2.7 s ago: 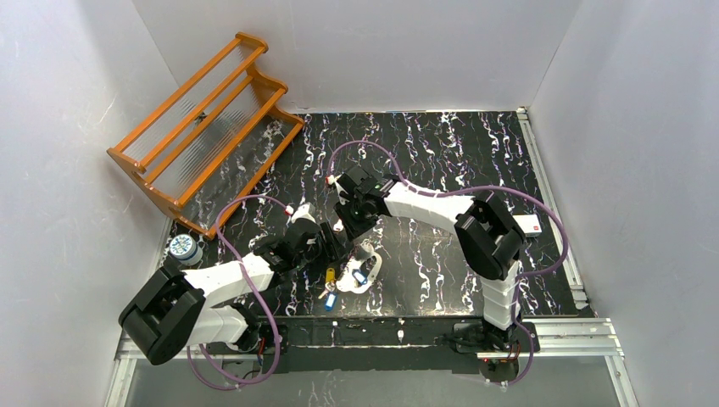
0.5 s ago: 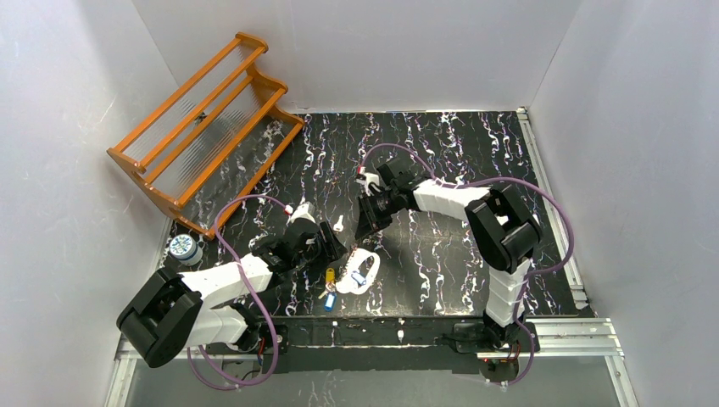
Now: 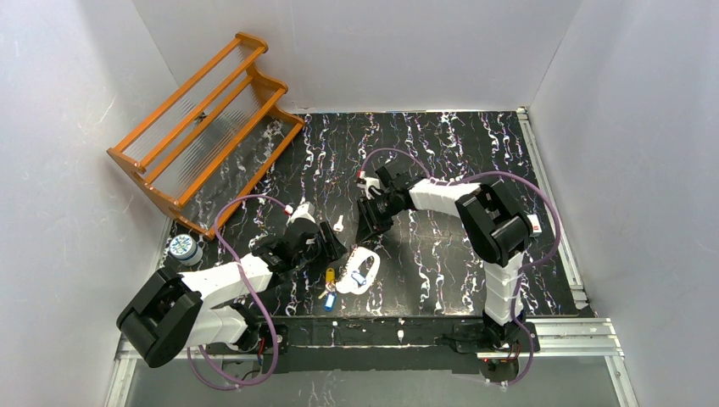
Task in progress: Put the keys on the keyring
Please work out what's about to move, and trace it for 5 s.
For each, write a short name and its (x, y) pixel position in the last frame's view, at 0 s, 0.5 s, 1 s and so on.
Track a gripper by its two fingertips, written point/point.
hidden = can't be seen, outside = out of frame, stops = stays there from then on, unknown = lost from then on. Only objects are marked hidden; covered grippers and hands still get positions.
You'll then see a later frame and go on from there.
flat metal keyring plate: (358, 271) (355, 269) (358, 251) (360, 237) (358, 240) (357, 241) (355, 240) (353, 241) (351, 243) stops
key with yellow tag: (328, 281) (324, 280) (330, 266) (336, 254) (340, 256) (341, 256) (341, 255) (339, 256) (335, 259) (331, 262) (326, 261)
key with blue tag: (330, 299) (329, 301) (336, 280) (342, 263) (342, 266) (342, 268) (340, 267) (339, 267) (338, 270) (338, 273) (329, 271)
second key with blue tag: (358, 278) (352, 280) (351, 265) (350, 253) (350, 257) (349, 259) (347, 258) (344, 259) (340, 263) (338, 266) (329, 264)
robot's left gripper: (330, 253)/(345, 248) (325, 249)/(341, 245) (318, 220)/(335, 222) (336, 211)/(350, 214) (352, 223)/(357, 223) (349, 229)/(351, 229) (347, 228)/(349, 228) stops
robot's right gripper: (357, 240)/(362, 239) (356, 239)/(356, 239) (360, 210)/(360, 210) (362, 218)/(362, 218) (360, 222)/(360, 222) (359, 225)/(359, 225) (359, 227)/(359, 227) (359, 230)/(359, 230) (357, 233)/(357, 233) (355, 233)/(355, 233) (352, 228)/(352, 228)

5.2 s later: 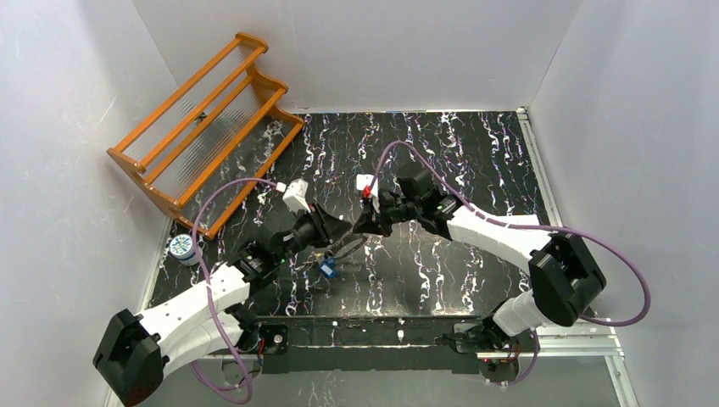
flat metal keyring plate: (347, 246) (348, 250) (348, 251) (348, 251) (348, 251) (348, 251) (346, 257) (344, 263) stops
key with yellow tag: (326, 259) (317, 261) (317, 261) (317, 262) (317, 261) (317, 262) (317, 271) (318, 280) stops
key with blue tag: (327, 270) (331, 274) (331, 274) (331, 274) (331, 274) (331, 274) (331, 282) (332, 289) stops
second key with blue tag: (329, 262) (334, 266) (335, 268) (335, 268) (335, 268) (335, 268) (335, 277) (336, 286) stops
robot's left gripper: (347, 223)/(351, 223) (332, 206)/(353, 208) (324, 233)/(339, 231) (336, 248)/(340, 245) (339, 240)/(343, 238) (345, 241)/(347, 240) (346, 240)/(347, 239) (341, 238)/(342, 235) (340, 245)/(343, 239) (343, 255)/(347, 251) (340, 247)/(345, 247)
robot's right gripper: (352, 230)/(352, 230) (350, 237)/(350, 237) (350, 240)/(350, 240) (351, 240)/(351, 240) (351, 241)/(351, 241) (351, 239)/(351, 239) (351, 238)/(351, 238) (353, 247)/(353, 247) stops

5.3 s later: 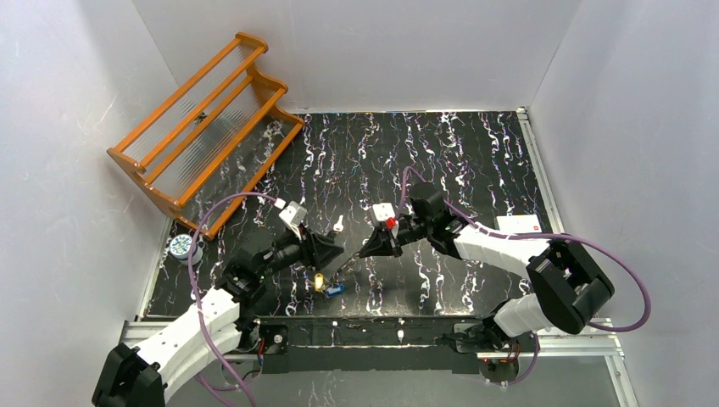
robot's left gripper: (335, 241)/(343, 248) (345, 252)/(350, 261) (353, 254)/(356, 261) (357, 260)/(357, 262) (354, 256)/(355, 258) (352, 252)/(353, 253) (348, 255)/(353, 265) (352, 260)/(355, 268) (355, 258)/(358, 265) (361, 263)/(361, 264) (360, 258)/(361, 259)

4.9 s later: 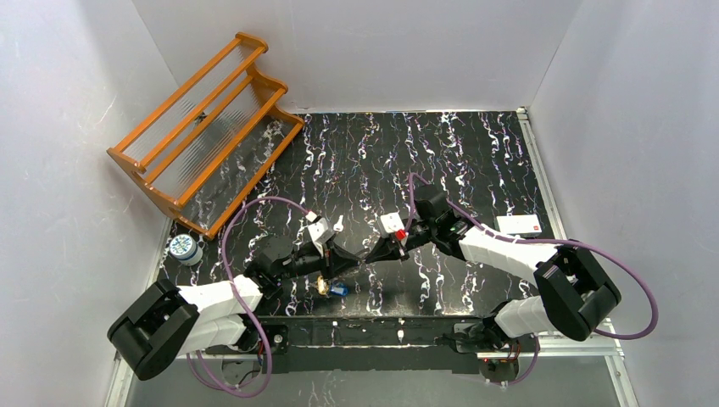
key with yellow tag: (322, 286) (320, 281) (319, 275) (317, 271) hidden hidden hidden hidden hidden (319, 272) (319, 271)
key with blue tag: (338, 291) (337, 286) (337, 280) (336, 275) (337, 278) (337, 280) (338, 282) (338, 279) (338, 276) stops
second key with blue tag: (342, 288) (341, 284) (341, 280) (340, 277) (341, 278) (341, 280) (342, 281) (342, 277) stops
robot's left gripper: (360, 259)/(361, 260) (363, 253)/(364, 254) (357, 246)/(358, 247) (345, 239)/(346, 239) (344, 242)/(352, 246) (346, 250)/(354, 259) (351, 250)/(357, 260) (354, 249)/(361, 259) (356, 244)/(363, 253) (340, 236)/(349, 241) (339, 224)/(349, 229)

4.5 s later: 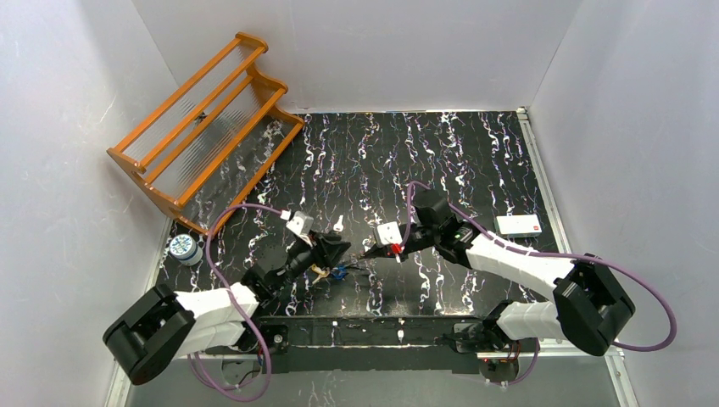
flat metal keyring plate: (356, 263) (355, 265) (354, 266) (354, 266) (353, 266) (352, 266) (350, 264) (349, 263) (349, 262) (354, 267) (361, 277)
robot's left gripper: (341, 236)/(349, 241) (338, 224)/(348, 229) (348, 243)/(359, 245) (347, 255)/(356, 256) (350, 257)/(359, 258) (353, 257)/(355, 258) (348, 252)/(349, 252) (345, 240)/(346, 241) (344, 238)/(345, 240) (354, 254)/(354, 256) (361, 276)/(362, 277)
robot's right gripper: (363, 256)/(363, 256) (360, 261)/(360, 261) (354, 265)/(354, 265) (354, 266)/(354, 266) (354, 268)/(354, 268) (354, 268)/(354, 268) (355, 266)/(354, 262) (356, 269)/(353, 243) (354, 247)/(354, 225) (367, 239)/(370, 226) (378, 254)/(380, 245)

